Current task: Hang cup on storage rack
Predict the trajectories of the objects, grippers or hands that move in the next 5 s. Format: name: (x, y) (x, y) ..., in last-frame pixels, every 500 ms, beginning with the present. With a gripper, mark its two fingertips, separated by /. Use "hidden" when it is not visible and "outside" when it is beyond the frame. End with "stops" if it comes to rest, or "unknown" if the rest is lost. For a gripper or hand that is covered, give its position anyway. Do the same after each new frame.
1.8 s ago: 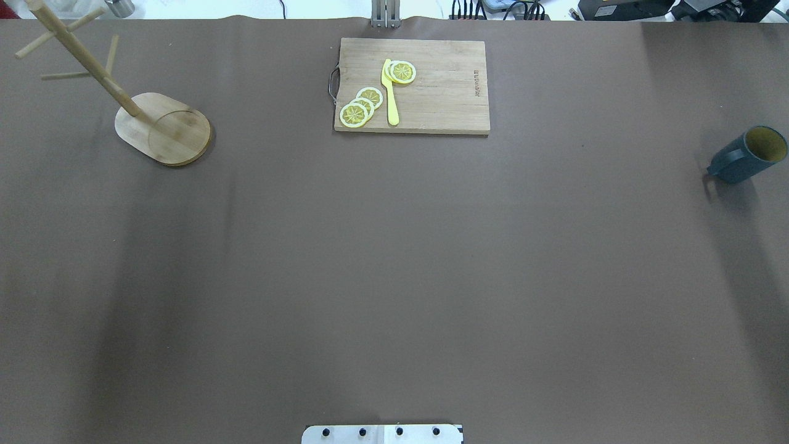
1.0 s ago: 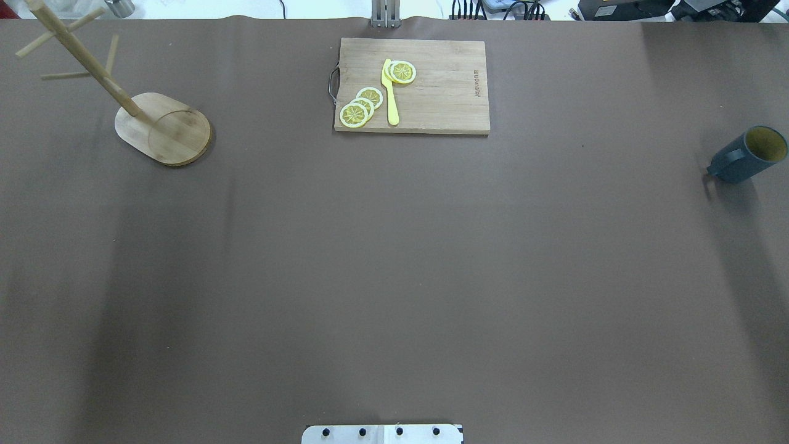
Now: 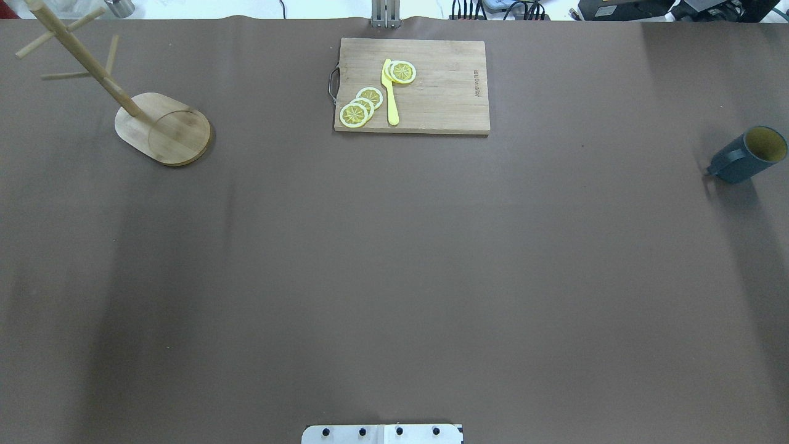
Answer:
blue mug: (747, 154) (747, 154) (747, 154) (747, 154) (747, 154) (705, 139) (585, 159) (464, 204) (395, 236) (366, 253) (366, 256)
robot's right gripper: outside outside (776, 130)/outside (755, 144)/outside (751, 152)/(780, 149) (736, 138)/(738, 138) (605, 161)/(607, 162) (486, 208)/(488, 208) (409, 241)/(411, 241) (386, 251)/(388, 250) (388, 250)/(392, 249)

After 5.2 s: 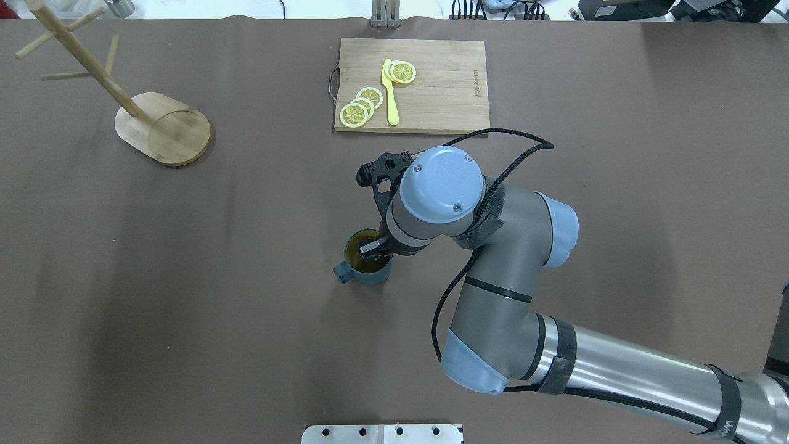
robot's left gripper: outside outside (67, 134)/(96, 152) (200, 163)/(228, 189) (283, 202)/(311, 233) (304, 230)/(331, 261) (319, 262)/(346, 297) (326, 270)/(352, 304) (326, 260)/(352, 292) (325, 255)/(349, 284) (329, 255)/(350, 279)
robot's right gripper: (383, 253)/(396, 248) (391, 235)/(435, 220) (493, 194)/(536, 181) (625, 162)/(665, 146) (751, 152)/(788, 138) outside outside stops

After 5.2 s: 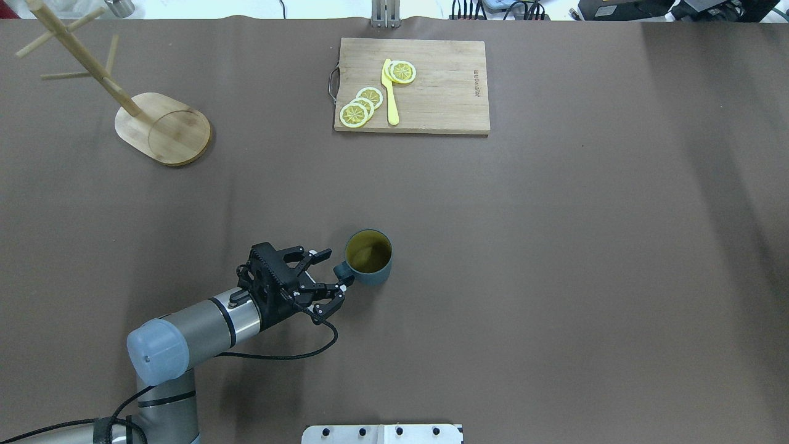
blue mug: (366, 257) (367, 255) (367, 251) (360, 219) (348, 179) (298, 101) (232, 34) (190, 3) (173, 1) (152, 0) (131, 1)
robot's left gripper: (329, 254)/(349, 277) (335, 259)/(346, 270) (339, 259)/(347, 269) (344, 247)/(351, 252) (323, 199)/(330, 200) (281, 125)/(284, 120) (226, 62)/(224, 52) (179, 16)/(172, 4) (166, 17)/(157, 5) (155, 13)/(146, 2) (129, 20)/(120, 9)

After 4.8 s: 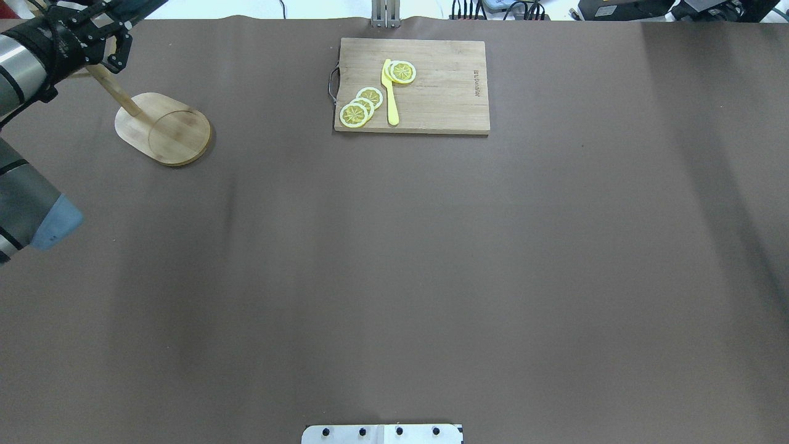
blue mug: (133, 0) (129, 3) (122, 12) (114, 22) (107, 31) stops
robot's left gripper: (135, 14)/(125, 2) (123, 31)/(114, 21) (114, 43)/(105, 32) (108, 56)/(94, 40) (115, 74)/(73, 24) (96, 84)/(61, 28) (72, 99)/(65, 56) (11, 115)/(36, 102) outside outside outside

